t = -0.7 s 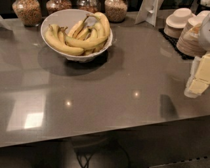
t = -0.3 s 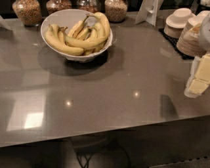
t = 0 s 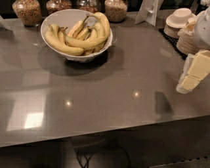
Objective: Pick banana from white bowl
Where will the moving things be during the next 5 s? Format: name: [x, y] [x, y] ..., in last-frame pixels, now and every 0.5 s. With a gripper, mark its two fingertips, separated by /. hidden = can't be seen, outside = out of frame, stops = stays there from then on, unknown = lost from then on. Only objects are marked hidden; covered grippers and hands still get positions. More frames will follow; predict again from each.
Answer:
robot gripper: [181, 91]/[179, 33] [159, 80]/[160, 26] [137, 70]/[139, 20] [122, 65]/[122, 17] [107, 61]/[101, 17] [101, 59]/[91, 19] [98, 54]/[88, 21] [96, 49]/[87, 21] [94, 43]/[86, 22] [93, 46]/[87, 25] [91, 48]/[85, 29]

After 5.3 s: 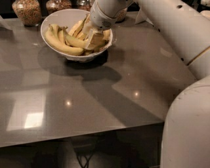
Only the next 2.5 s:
robot gripper: [88, 49]/[83, 31] [86, 51]/[81, 34] [85, 54]/[81, 38] [86, 55]/[82, 40] [89, 53]/[86, 42] [87, 53]/[84, 39]

